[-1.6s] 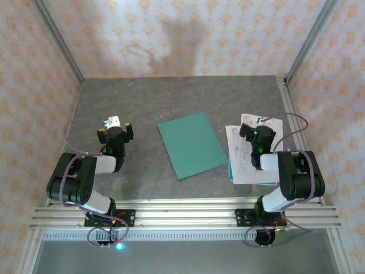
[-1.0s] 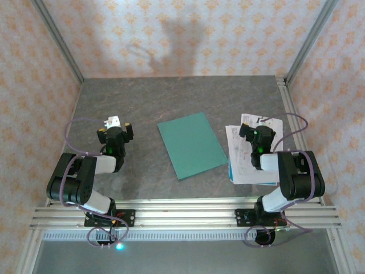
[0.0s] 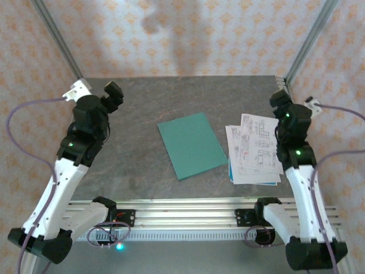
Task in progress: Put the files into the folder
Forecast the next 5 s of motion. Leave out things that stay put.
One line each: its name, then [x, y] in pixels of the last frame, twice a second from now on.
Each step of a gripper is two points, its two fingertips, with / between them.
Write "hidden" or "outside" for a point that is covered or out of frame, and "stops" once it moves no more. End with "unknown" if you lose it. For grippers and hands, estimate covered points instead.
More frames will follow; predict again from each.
green folder: [192, 145] [192, 144] [192, 143] [192, 143] [191, 142] [190, 141] [190, 140] [190, 140] [190, 140] [186, 142] [171, 145]
robot's left gripper: [91, 99]/[112, 85] [154, 158]/[170, 154] [169, 158]/[173, 157] [167, 155]/[167, 155] [166, 155]/[166, 155] [163, 154]/[164, 154] [169, 149]/[184, 152] [187, 153]/[205, 161] [183, 151]/[184, 151] [167, 152]/[167, 152] [141, 158]/[143, 158]
robot's right gripper: [282, 93]/[294, 109] [228, 143]/[246, 155] [225, 148]/[243, 159] [219, 141]/[237, 151] [209, 134]/[222, 141] [209, 135]/[209, 135] [202, 126]/[202, 126] [199, 123]/[199, 123] [198, 124]/[198, 124] [195, 112]/[209, 121] [188, 142]/[194, 146]

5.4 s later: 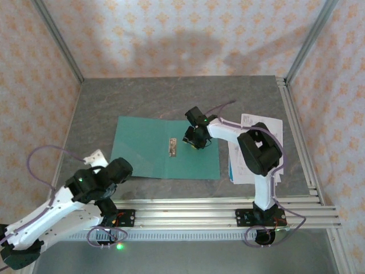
green folder: [166, 148] [171, 148] [171, 148] [170, 147] [170, 147] [172, 148] [172, 148] [173, 148] [173, 146] stops
white sheet with dense technical drawings: [261, 143] [261, 143] [261, 143] [261, 143] [261, 143] [255, 141] [245, 137] [236, 133] [230, 131] [225, 129] [223, 128]
white printed sheet with red stamp: [252, 154] [252, 154] [252, 154] [252, 154] [252, 154] [246, 152] [236, 148] [227, 144] [223, 143] [219, 141] [217, 140]
blue sheet with white border: [252, 156] [252, 156] [252, 156] [252, 156] [252, 156] [246, 153] [237, 149] [229, 146] [226, 145] [224, 144] [223, 143]
robot's left gripper: [109, 172]/[122, 163] [145, 149]/[151, 146] [190, 155]/[195, 154] [209, 162]/[213, 163] [205, 164]/[209, 164] [211, 165]/[215, 166] [216, 163]/[218, 163] [182, 148]/[187, 148] [157, 154]/[161, 153] [166, 145]/[171, 145] [199, 138]/[209, 136]
robot's right gripper: [187, 142]/[193, 145] [189, 134]/[198, 137] [236, 135]/[243, 142] [257, 147]/[263, 155] [256, 154]/[263, 162] [257, 155]/[263, 162] [250, 152]/[256, 159] [229, 145]/[236, 150] [215, 142]/[222, 147] [228, 128]/[236, 136] [237, 133]/[245, 141]

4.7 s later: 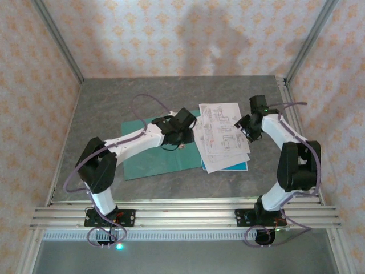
white sheet with dense technical drawings: [223, 128] [223, 128] [223, 128] [223, 128] [223, 128] [223, 128] [217, 131] [194, 141] [171, 151] stops
robot's left gripper: [180, 138]/[189, 137] [201, 143]/[210, 142] [197, 118]/[206, 115] [195, 112]/[204, 110] [200, 111]/[207, 109] [202, 110]/[202, 110] [200, 105]/[200, 105] [161, 123]/[161, 123] [149, 131]/[149, 131] stops
robot's right gripper: [238, 128]/[246, 137] [236, 134]/[244, 142] [236, 130]/[244, 137] [235, 127]/[243, 134] [230, 128]/[238, 135] [230, 129]/[238, 135] [229, 119]/[241, 130] [219, 125]/[231, 135] [196, 126]/[206, 133] [183, 135]/[193, 139] [179, 133]/[188, 137]

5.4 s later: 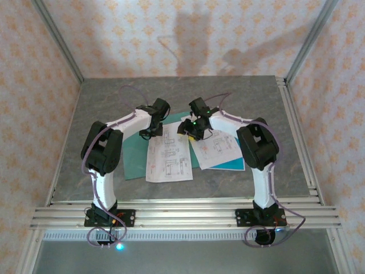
white sheet with dense technical drawings: [169, 151] [168, 151] [168, 150] [168, 146] [174, 133] [182, 124] [182, 133] [176, 136] [167, 136] [159, 137] [157, 140]
robot's left gripper: [150, 133]/[150, 133] [151, 131]/[151, 131] [151, 131]/[151, 131] [150, 130]/[150, 130] [125, 142]/[130, 141] [119, 168]/[119, 168] [120, 166]/[120, 166] [119, 166]/[119, 166] [116, 170]/[116, 170] stops
robot's right gripper: [180, 134]/[188, 137] [179, 132]/[185, 135] [180, 134]/[183, 136] [182, 140]/[182, 140] [187, 119]/[187, 119] [194, 113]/[194, 113] [191, 126]/[191, 126] [184, 126]/[184, 126] [174, 126]/[174, 126] [165, 126]/[165, 126] [164, 126]/[164, 126]

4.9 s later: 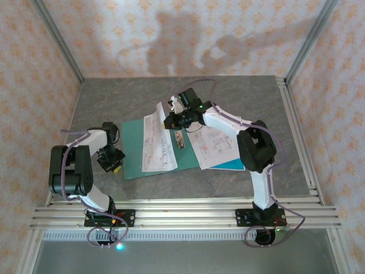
white sheet with dense technical drawings: [158, 140] [154, 139] [150, 140] [146, 143] [145, 144] [145, 145] [145, 146] [145, 147] [147, 148] stops
robot's left gripper: [118, 170]/[118, 170] [118, 169]/[118, 169] [118, 169]/[118, 169] [118, 169]/[118, 169] [118, 169]/[118, 169] [118, 169]/[118, 169] [118, 169]/[118, 169] [118, 169]/[118, 169] [118, 169]/[118, 169] [135, 141]/[135, 141] [160, 144]/[160, 144]
robot's right gripper: [164, 127]/[164, 127] [163, 125]/[163, 125] [159, 130]/[159, 130] [155, 131]/[155, 131] [154, 132]/[154, 132] [156, 136]/[156, 136] [159, 135]/[159, 135] [154, 134]/[154, 134] [156, 139]/[159, 139] [167, 120]/[178, 123] [187, 146]/[191, 148]

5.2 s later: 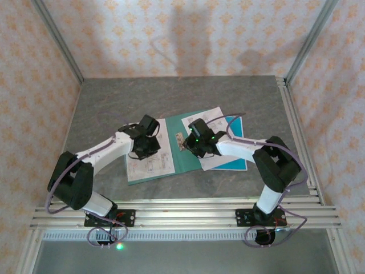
robot's left gripper: [153, 152]/[153, 152] [145, 139]/[145, 139] [141, 147]/[141, 147] [139, 145]/[139, 145] [148, 168]/[148, 168] stops

